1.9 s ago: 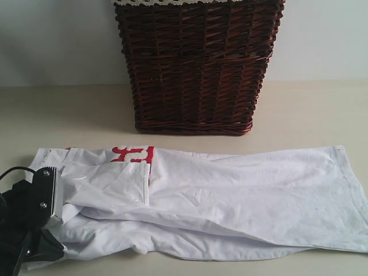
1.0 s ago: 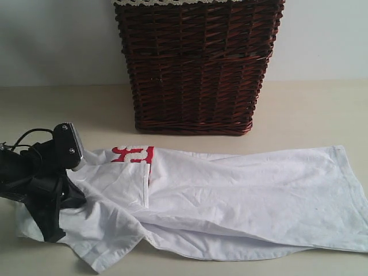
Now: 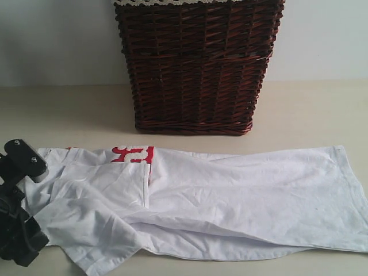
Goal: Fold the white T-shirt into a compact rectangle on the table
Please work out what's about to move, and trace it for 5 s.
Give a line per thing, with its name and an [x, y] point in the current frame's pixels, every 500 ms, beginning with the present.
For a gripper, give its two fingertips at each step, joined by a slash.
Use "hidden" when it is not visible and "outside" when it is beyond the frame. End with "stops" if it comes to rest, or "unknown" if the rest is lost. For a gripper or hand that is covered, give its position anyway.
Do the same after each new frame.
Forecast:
white T-shirt with red lettering: [201, 204] [201, 205] [200, 209] [198, 210] [195, 212] [194, 213] [194, 213] [194, 213] [194, 211] [195, 207] [196, 198]
robot's left gripper: [27, 219]/[46, 243] [33, 205]/[35, 207] [33, 232]/[35, 235] [31, 236]/[33, 239] [20, 264]/[27, 275] outside outside outside [56, 232]/[57, 233] [65, 196]/[66, 197] [60, 161]/[61, 162]

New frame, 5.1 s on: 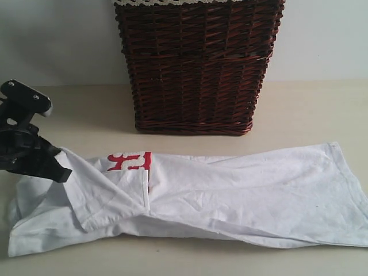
robot's left gripper: [57, 153]/[58, 154] [57, 153]/[58, 153] [58, 155]/[59, 155] [47, 143]/[66, 157] [47, 213]/[53, 231] [83, 200]/[74, 241] [81, 209]/[77, 232] [87, 217]/[87, 218] [86, 178]/[86, 178] [97, 204]/[92, 245] [94, 196]/[91, 229]

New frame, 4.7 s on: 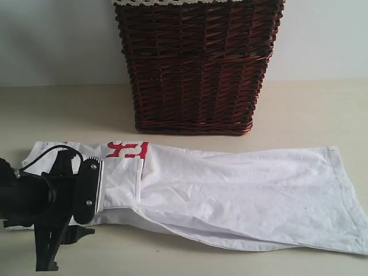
white T-shirt with red lettering: [195, 193] [195, 192] [195, 191] [196, 189] [197, 187] [197, 187] [197, 188] [197, 190] [197, 196] [199, 204] [199, 207]
robot's left gripper: [98, 201]/[93, 235] [92, 214]/[92, 218] [88, 184]/[88, 186] [118, 171]/[118, 173] [124, 143]/[126, 162] [114, 110]/[129, 154] [105, 114]/[133, 153] [112, 167]/[113, 169] [135, 219]/[135, 220] [148, 220]/[149, 220] [34, 136]/[34, 136]

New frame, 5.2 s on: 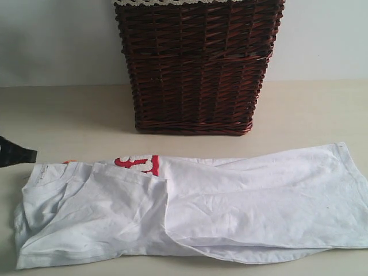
robot's left gripper: [9, 153]/[9, 153] outside outside [36, 201]/[36, 202] [11, 176]/[17, 184] [4, 177]/[42, 191] [13, 179]/[49, 192] [19, 192]/[54, 201] [47, 199]/[51, 201] [56, 200]/[60, 200] [60, 197]/[67, 197]

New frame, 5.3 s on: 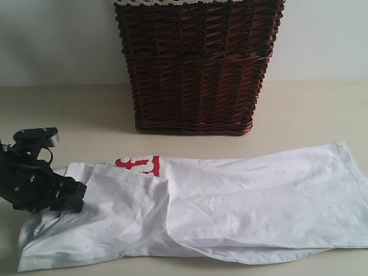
white T-shirt with red lettering: [201, 208] [187, 206] [172, 204] [167, 204] [167, 204] [168, 201] [170, 196] [171, 189] [172, 179] [167, 175] [144, 177]
robot's left gripper: [57, 207]/[83, 209] [74, 198]/[78, 198] [31, 182]/[35, 182] [8, 192]/[14, 192] [1, 201]/[28, 203] [26, 208]/[40, 211] [27, 189]/[32, 191] [37, 151]/[42, 153] [48, 142]/[53, 144] [47, 106]/[52, 109] [2, 138]/[8, 140]

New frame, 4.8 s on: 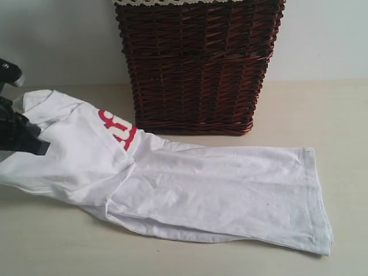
white T-shirt with red lettering: [161, 176] [118, 179] [118, 176] [146, 178] [183, 184] [212, 193] [225, 190] [227, 184] [230, 182] [228, 171] [236, 175]
robot's left gripper: [34, 131]/[39, 133] outside [7, 109]/[13, 111] [85, 122]/[89, 125] [166, 128]/[169, 132] [223, 155]/[226, 160] [219, 153]/[223, 157] [217, 122]/[221, 126] [217, 116]/[221, 121] [199, 78]/[204, 81] [223, 101]/[228, 105]

